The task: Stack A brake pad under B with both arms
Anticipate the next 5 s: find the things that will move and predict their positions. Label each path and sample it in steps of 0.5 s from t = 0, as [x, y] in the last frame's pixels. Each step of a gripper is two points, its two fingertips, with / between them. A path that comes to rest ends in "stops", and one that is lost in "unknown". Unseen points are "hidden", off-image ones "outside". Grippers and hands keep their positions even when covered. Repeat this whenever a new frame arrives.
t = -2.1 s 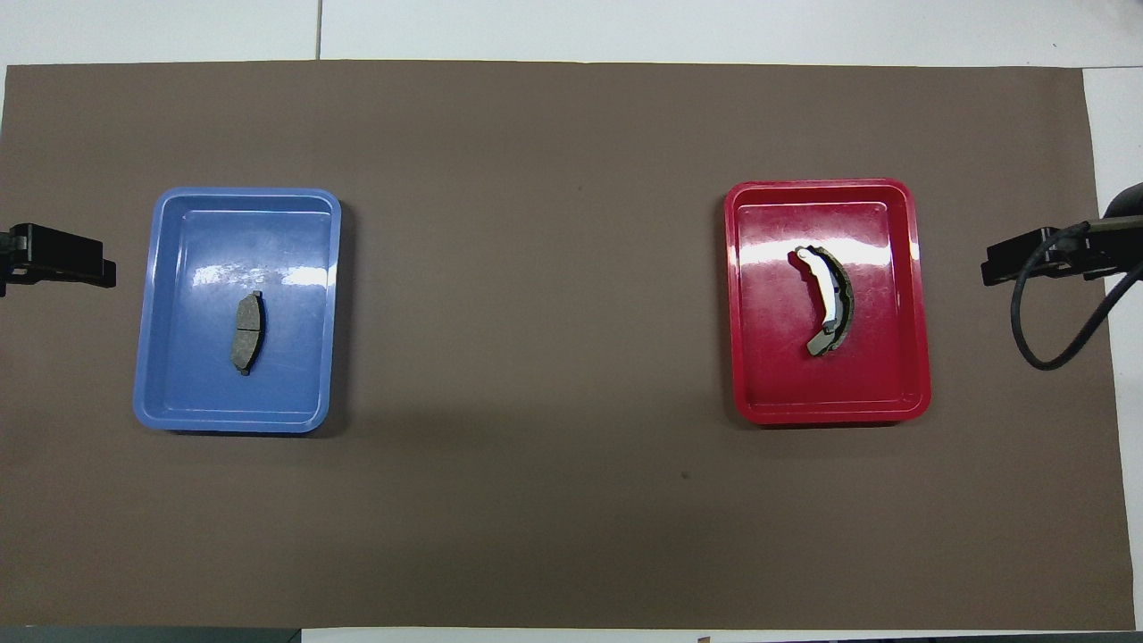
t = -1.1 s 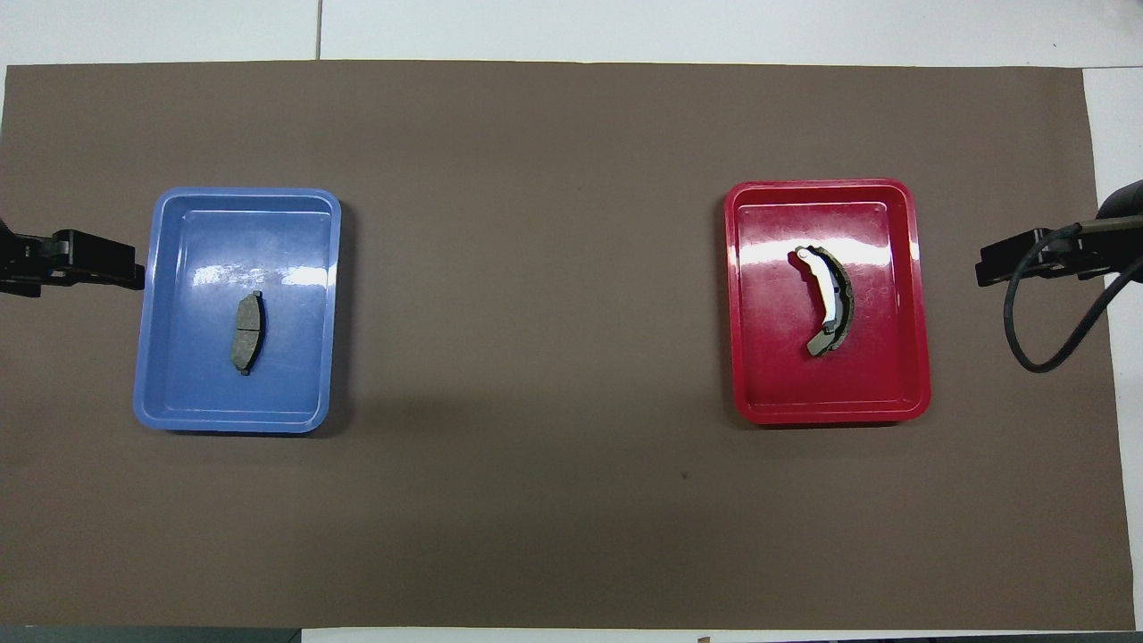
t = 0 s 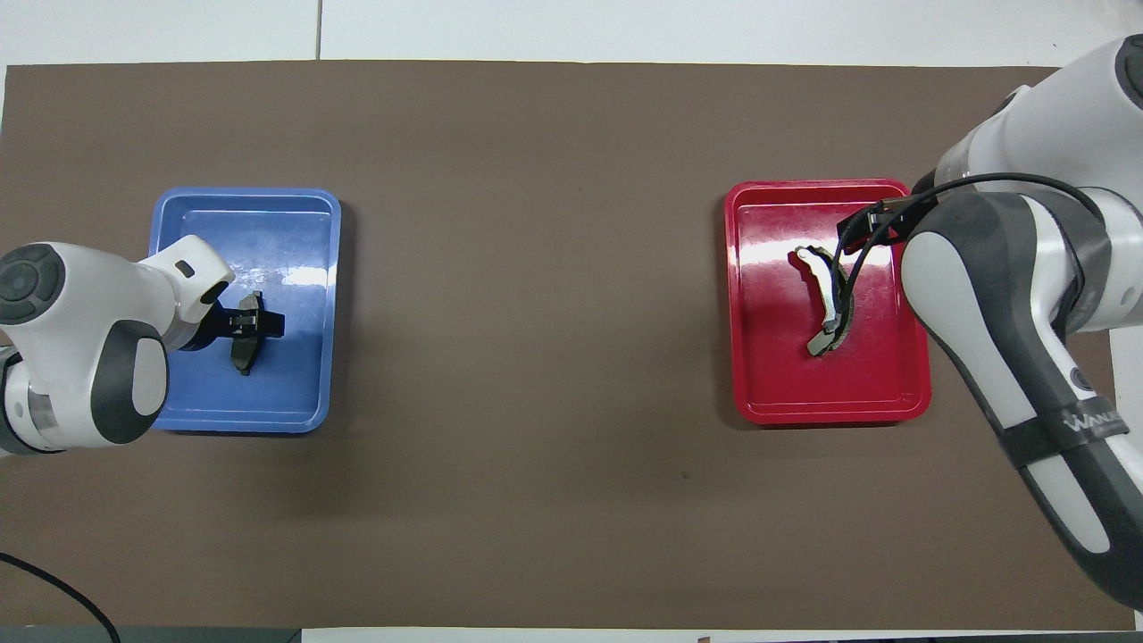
small flat grey brake pad: [248, 332] [248, 332] [245, 334] [236, 321] [253, 279] [412, 285] [488, 316] hidden hidden hidden hidden
long curved brake shoe: [825, 300] [825, 300] [825, 300] [825, 300] [825, 300] [825, 300] [825, 300] [825, 299] [827, 291] [833, 278] [839, 268]
robot's left gripper: [273, 325]/[209, 327] [282, 335]/[222, 335] [263, 338]/[233, 338] [247, 323]/[222, 323] [259, 274]/[231, 275] [419, 276]/[390, 279] [534, 325]/[505, 329] [600, 325]/[575, 329] [614, 319]/[589, 323] [621, 329]/[597, 332] [620, 326]/[596, 329]
robot's right gripper: [924, 238]/[849, 245] [890, 261]/[823, 267] [869, 278]/[812, 283] [855, 295]/[804, 299] [853, 297]/[808, 301] [853, 297]/[811, 302] [849, 298]/[814, 301] [845, 298]/[817, 301] [850, 288]/[822, 292] [853, 274]/[824, 278] [862, 263]/[832, 267]

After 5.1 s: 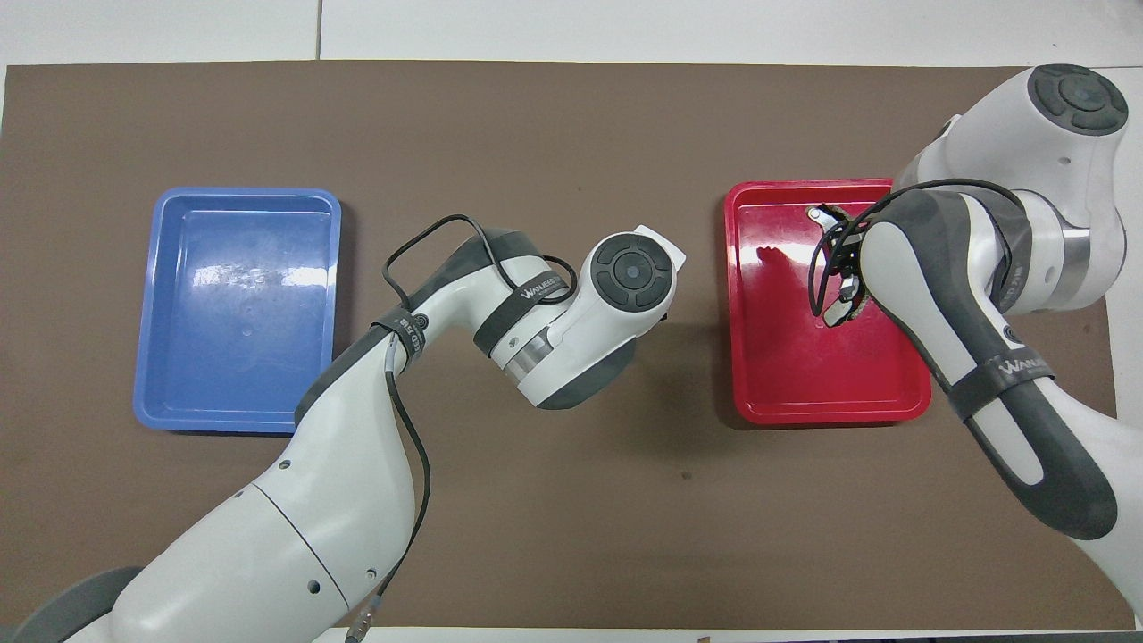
long curved brake shoe: [841, 266] [836, 266] [780, 262] [644, 288] [614, 301] [600, 313] [602, 315] [602, 320] stops
robot's left gripper: [619, 318]/[593, 322] [613, 281]/[563, 292] [535, 226]/[459, 243] [337, 222]/[240, 233] [115, 255]/[11, 271] [97, 285]/outside [124, 295]/[21, 308] [141, 300]/[38, 311] stops
robot's right gripper: [862, 263]/[832, 267] [859, 260]/[829, 265] [810, 250]/[780, 258] [670, 283]/[638, 288] [608, 300]/[579, 304] [625, 304]/[597, 311] [627, 308]/[600, 314] [628, 312]/[601, 319] [630, 315]/[603, 322] [637, 311]/[586, 324] [663, 281]/[599, 295]

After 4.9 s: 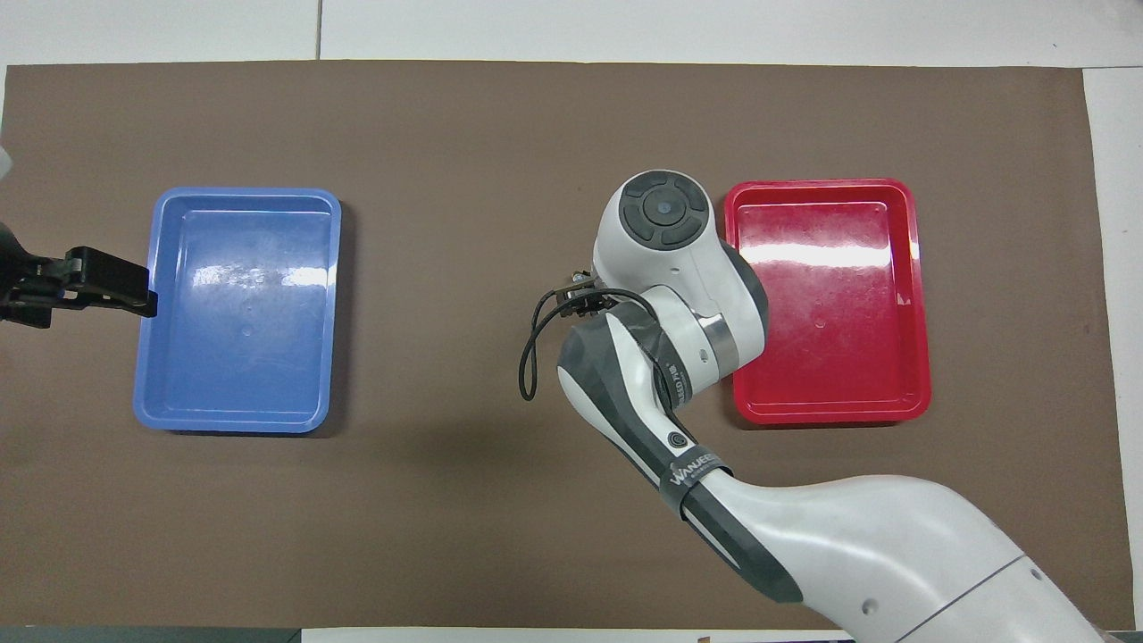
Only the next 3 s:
robot's right gripper: [647, 292]/[585, 307] [798, 244]/[724, 247] [963, 266]/[877, 267] [1065, 291]/[971, 293] [1084, 306]/[988, 305] [1103, 309]/[1007, 305] [1134, 315]/[1034, 309]

